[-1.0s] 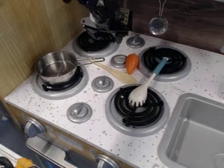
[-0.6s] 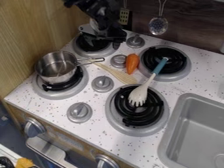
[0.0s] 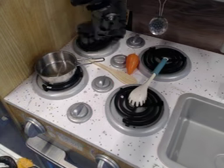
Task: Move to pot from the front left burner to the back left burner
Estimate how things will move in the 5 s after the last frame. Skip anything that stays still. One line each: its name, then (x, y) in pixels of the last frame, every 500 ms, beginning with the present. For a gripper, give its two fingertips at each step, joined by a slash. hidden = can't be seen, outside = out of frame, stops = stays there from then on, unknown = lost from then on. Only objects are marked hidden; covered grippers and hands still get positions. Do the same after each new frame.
small steel pot with handle: (58, 67) (58, 67) (58, 67) (58, 67) (59, 66) (61, 65) (65, 65) (73, 61) (84, 47) (95, 33) (99, 32)
black robot gripper: (86, 45)/(108, 43) (67, 50)/(92, 46) (44, 64)/(71, 57) (36, 73)/(61, 64) (36, 78)/(58, 70) (40, 80)/(58, 72) (48, 75)/(54, 72) (56, 70)/(61, 67) (68, 56)/(73, 52) (80, 40)/(84, 37) (84, 36)/(89, 33)

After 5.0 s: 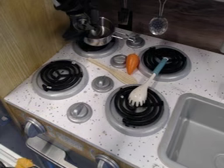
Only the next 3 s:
black robot gripper: (84, 36)/(89, 33) (83, 36)/(89, 32) (80, 35)/(91, 30) (77, 35)/(93, 29) (75, 35)/(96, 27) (82, 41)/(105, 41) (89, 48)/(115, 55)

